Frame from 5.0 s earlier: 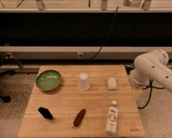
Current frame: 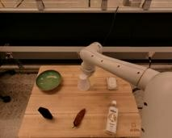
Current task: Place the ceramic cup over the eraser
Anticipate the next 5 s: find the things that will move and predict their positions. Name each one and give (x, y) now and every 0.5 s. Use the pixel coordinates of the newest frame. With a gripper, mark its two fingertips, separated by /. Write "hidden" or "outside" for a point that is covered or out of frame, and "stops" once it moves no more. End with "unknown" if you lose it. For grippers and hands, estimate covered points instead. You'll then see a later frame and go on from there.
white ceramic cup: (84, 82) (84, 82) (83, 83) (83, 83) (83, 83) (82, 84) (82, 84) (82, 84) stops
robot's right gripper: (91, 86)/(80, 73) (90, 87)/(79, 75) (89, 88)/(78, 76) (88, 89)/(77, 78) (85, 87)/(79, 82) (83, 85)/(82, 84) (83, 84)/(82, 83) (82, 83)/(81, 82) (81, 84)/(80, 83) (79, 86)/(77, 85) (75, 89)/(74, 88)

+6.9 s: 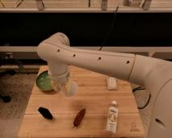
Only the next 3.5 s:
white ceramic cup: (69, 86) (58, 92) (46, 99) (41, 104) (42, 108) (45, 109) (47, 111) (48, 111)
robot's right gripper: (62, 94)/(61, 94) (53, 99)/(51, 99) (41, 106)/(38, 106) (35, 112)/(33, 112) (36, 116)/(34, 116) (39, 115)/(37, 115) (44, 117)/(37, 117) (51, 118)/(30, 118)

